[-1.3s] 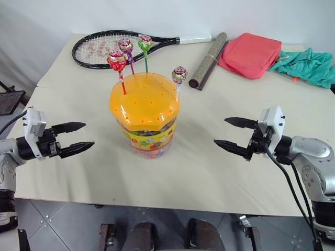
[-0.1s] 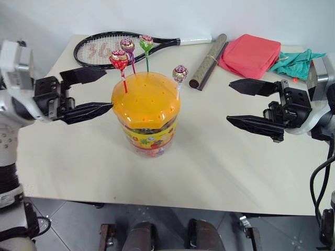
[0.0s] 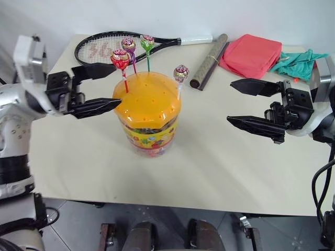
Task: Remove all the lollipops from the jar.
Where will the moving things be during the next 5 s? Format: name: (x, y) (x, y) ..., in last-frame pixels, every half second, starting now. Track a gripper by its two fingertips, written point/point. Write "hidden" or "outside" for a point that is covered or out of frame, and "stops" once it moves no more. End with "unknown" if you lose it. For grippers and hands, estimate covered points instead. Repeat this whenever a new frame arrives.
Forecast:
red lollipop: (121, 67) (96, 50) (70, 33) (47, 54) (52, 125) (53, 135) (54, 135) hidden hidden (53, 135) (56, 134)
purple lollipop: (130, 52) (132, 50) (133, 49) (137, 48) (139, 48) (137, 48) (137, 48) (139, 46) (137, 38) (105, 15) (79, 92)
green lollipop: (148, 49) (149, 48) (150, 48) (153, 47) (156, 46) (154, 46) (154, 46) (156, 45) (155, 44) (151, 44) (154, 44)
left gripper: (117, 68)/(122, 101) (97, 54)/(101, 76) (78, 40)/(79, 52) (56, 61)/(57, 64) (55, 123)/(57, 126) (78, 82)/(90, 92) (113, 42)/(130, 59) (138, 42)/(147, 55) (144, 41)/(147, 46) (110, 11)/(112, 14) (82, 92)/(84, 94)
right gripper: (230, 84)/(227, 118) (236, 83)/(232, 118) (243, 82)/(238, 117) (244, 83)/(238, 117) (236, 85)/(231, 118) (238, 84)/(232, 118) (244, 84)/(235, 118) (249, 85)/(237, 119) (251, 84)/(238, 119) (253, 78)/(241, 113) (243, 78)/(235, 112)

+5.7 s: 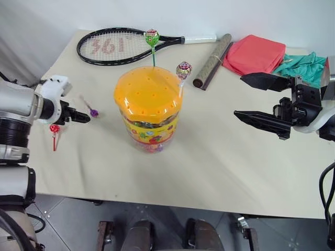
red lollipop: (54, 134) (57, 133) (59, 132) hidden hidden hidden (53, 134) (54, 127) (58, 131) (54, 133) (52, 134)
purple lollipop: (91, 110) (107, 108) (107, 106) (109, 105) (109, 105) (105, 106) (102, 107) (106, 106) (104, 106) (100, 107) (98, 108)
green lollipop: (152, 44) (156, 44) (158, 43) (159, 43) (161, 42) (156, 1) (64, 81) (62, 111) (72, 113) (66, 117) (65, 118)
white-stick lollipop: (183, 75) (186, 75) (188, 74) (189, 74) (189, 73) (186, 74) (182, 75) (187, 74) (185, 74) (180, 74) (178, 74)
left gripper: (76, 110)/(91, 119) (89, 68)/(106, 84) (137, 33)/(143, 59) (163, 38)/(171, 61) (169, 45)/(170, 50) (159, 0)/(161, 0) (68, 81)/(70, 84) (66, 110)/(68, 113) (70, 104)/(81, 111) (88, 71)/(100, 86) (90, 79)/(94, 105)
right gripper: (240, 78)/(233, 112) (247, 79)/(238, 114) (264, 75)/(249, 111) (284, 78)/(264, 113) (289, 78)/(266, 112) (279, 73)/(259, 109) (250, 67)/(239, 102) (237, 67)/(229, 99) (237, 68)/(230, 101) (226, 72)/(217, 104) (189, 74)/(181, 105)

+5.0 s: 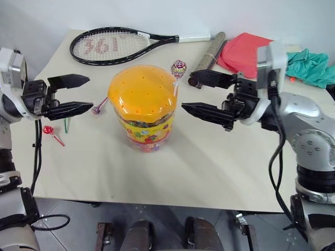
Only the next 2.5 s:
white-stick lollipop: (178, 74) (173, 74) (183, 40) (253, 47) (265, 132) (257, 112)
left gripper: (90, 79)/(94, 105) (92, 92)/(93, 120) (91, 91)/(92, 119) (84, 97)/(85, 124) (82, 105)/(82, 133) (80, 111)/(82, 137)
right gripper: (189, 74)/(181, 105) (166, 81)/(162, 94) (170, 50)/(168, 53) (242, 55)/(241, 58) (261, 136)/(259, 138) (267, 133)/(248, 139)

